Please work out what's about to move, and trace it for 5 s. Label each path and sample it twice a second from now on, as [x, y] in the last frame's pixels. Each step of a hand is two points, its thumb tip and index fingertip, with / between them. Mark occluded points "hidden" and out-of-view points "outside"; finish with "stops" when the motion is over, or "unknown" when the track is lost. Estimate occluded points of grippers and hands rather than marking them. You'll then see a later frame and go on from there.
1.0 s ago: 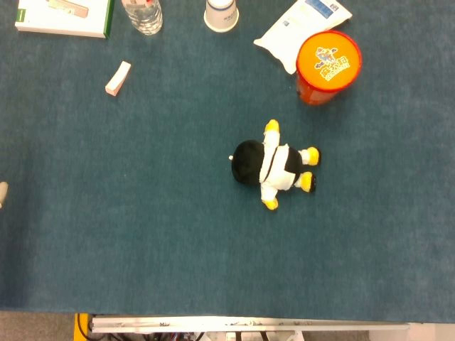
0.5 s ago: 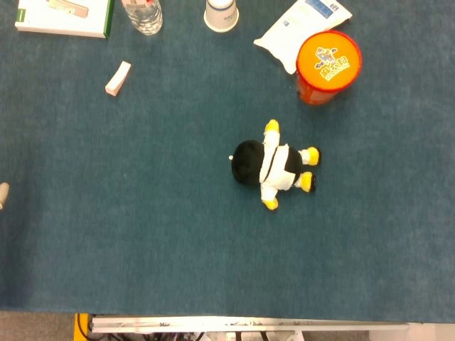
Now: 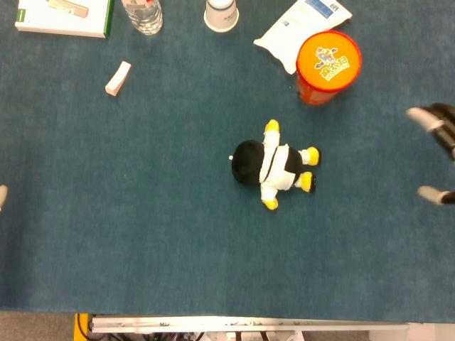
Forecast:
right robot hand: [419, 190]/[409, 112] [326, 216]/[301, 136] [278, 212]/[251, 138] [250, 212]/[223, 145] [246, 217]/[219, 155] [239, 216]/[212, 155] [239, 218]/[211, 159] [239, 218]/[210, 156] [242, 221]/[214, 162] [241, 217]/[213, 156] [246, 214]/[219, 151]

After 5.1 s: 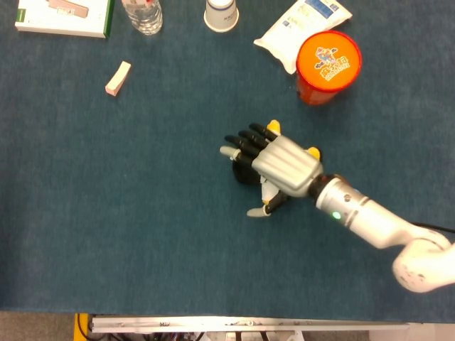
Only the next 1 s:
right robot hand: [248, 213]/[221, 149] [337, 165]/[306, 94] outside

